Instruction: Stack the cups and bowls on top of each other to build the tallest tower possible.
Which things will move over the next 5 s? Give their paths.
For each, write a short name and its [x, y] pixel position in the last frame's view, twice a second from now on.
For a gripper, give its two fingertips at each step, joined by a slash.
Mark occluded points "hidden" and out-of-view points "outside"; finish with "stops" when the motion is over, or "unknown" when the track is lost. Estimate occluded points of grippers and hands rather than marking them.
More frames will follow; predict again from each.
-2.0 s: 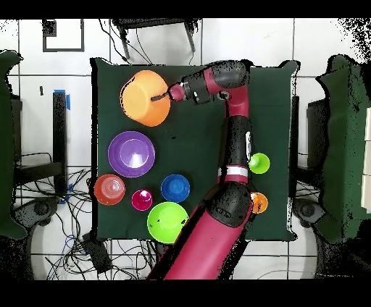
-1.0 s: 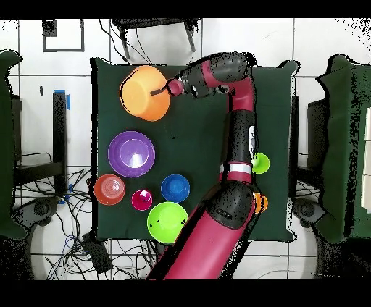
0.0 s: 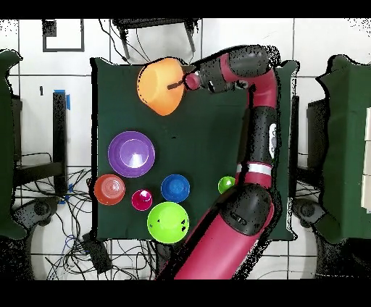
large orange bowl: [161, 86] [189, 80] [202, 75] [202, 75] [190, 86] [180, 118] [169, 125] [166, 118] stops
gripper: [174, 85]/[179, 82] [198, 77]/[204, 75] [208, 72]/[215, 69] [205, 71]/[214, 66] [198, 79]/[206, 74] [194, 96]/[200, 92] [190, 102]/[196, 98] [184, 90]/[192, 85] [173, 77]/[183, 72] [159, 86]/[169, 80] [152, 95]/[164, 91]

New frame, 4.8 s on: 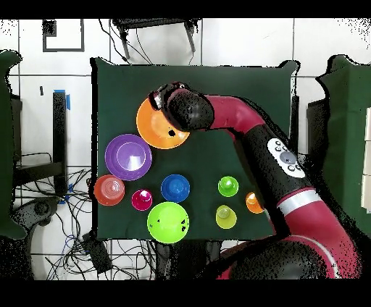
gripper: [153, 91]/[164, 86] [153, 101]/[165, 100] [159, 110]/[171, 111] [146, 115]/[158, 114] [127, 116]/[140, 115] [127, 102]/[139, 100] [141, 87]/[153, 85] [144, 84]/[155, 83] [137, 91]/[147, 90] [137, 95]/[148, 93] [147, 106]/[156, 105]

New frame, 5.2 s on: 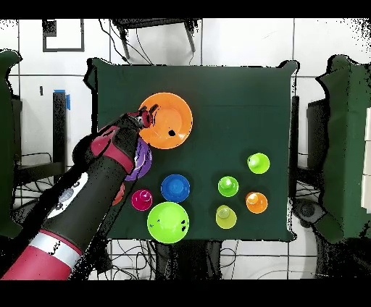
gripper: [146, 107]/[155, 106] [150, 102]/[159, 102] [144, 101]/[154, 101] [140, 109]/[151, 110] [132, 116]/[143, 117] [131, 121]/[141, 123] [129, 130]/[139, 132] [133, 130]/[143, 131] [142, 131]/[147, 132] [145, 128]/[145, 128] [145, 117]/[145, 117]

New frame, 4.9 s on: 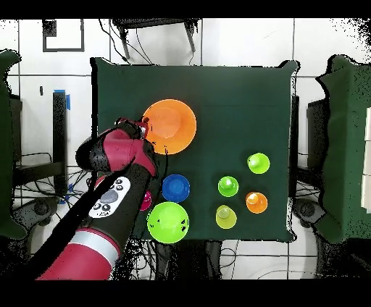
large orange bowl: [169, 127] [162, 129] [157, 126] [141, 123] [111, 128] [82, 138] [80, 140] [88, 144] [85, 152] [85, 156] [89, 153]
gripper: [145, 117]/[145, 117] [142, 114]/[142, 114] [141, 110]/[141, 110] [129, 111]/[129, 111] [98, 118]/[98, 118] [74, 127]/[74, 127] [79, 130]/[79, 130] [93, 136]/[93, 136] [94, 144]/[94, 144] [93, 148]/[93, 148] [96, 144]/[96, 144]

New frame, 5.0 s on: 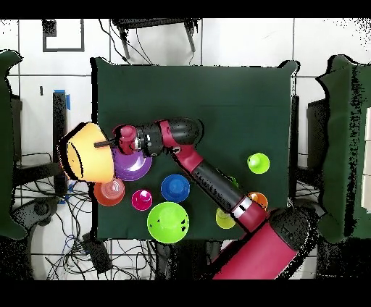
large orange bowl: [89, 153] [98, 148] [105, 146] [107, 147] [109, 148] [116, 147] [121, 144] [124, 137] [136, 132] [141, 131] [151, 131]
purple bowl: [129, 158] [131, 156] [133, 155] [134, 155] [135, 154] [137, 151] [141, 147] [146, 138] [152, 134] [155, 132] [157, 131]
gripper: [96, 144]/[96, 144] [102, 137]/[102, 137] [108, 135]/[108, 135] [109, 137]/[109, 137] [110, 136]/[110, 136] [119, 136]/[119, 136] [122, 125]/[122, 125] [126, 113]/[126, 113] [136, 112]/[136, 112] [145, 114]/[145, 116] [147, 111]/[151, 120]

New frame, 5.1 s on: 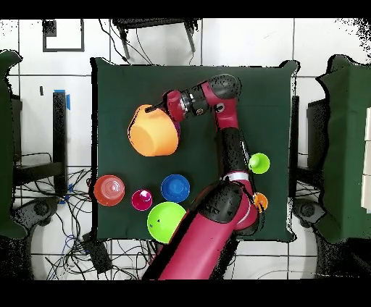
large orange bowl: [152, 131] [156, 129] [159, 124] [157, 117] [157, 123] stops
gripper: [148, 111]/[151, 120] [153, 107]/[157, 115] [160, 91]/[164, 98] [164, 83]/[168, 89] [168, 78]/[173, 84] [176, 65]/[182, 71] [192, 43]/[200, 47] [189, 42]/[199, 45] [175, 59]/[187, 58] [175, 58]/[188, 54] [171, 60]/[185, 56]

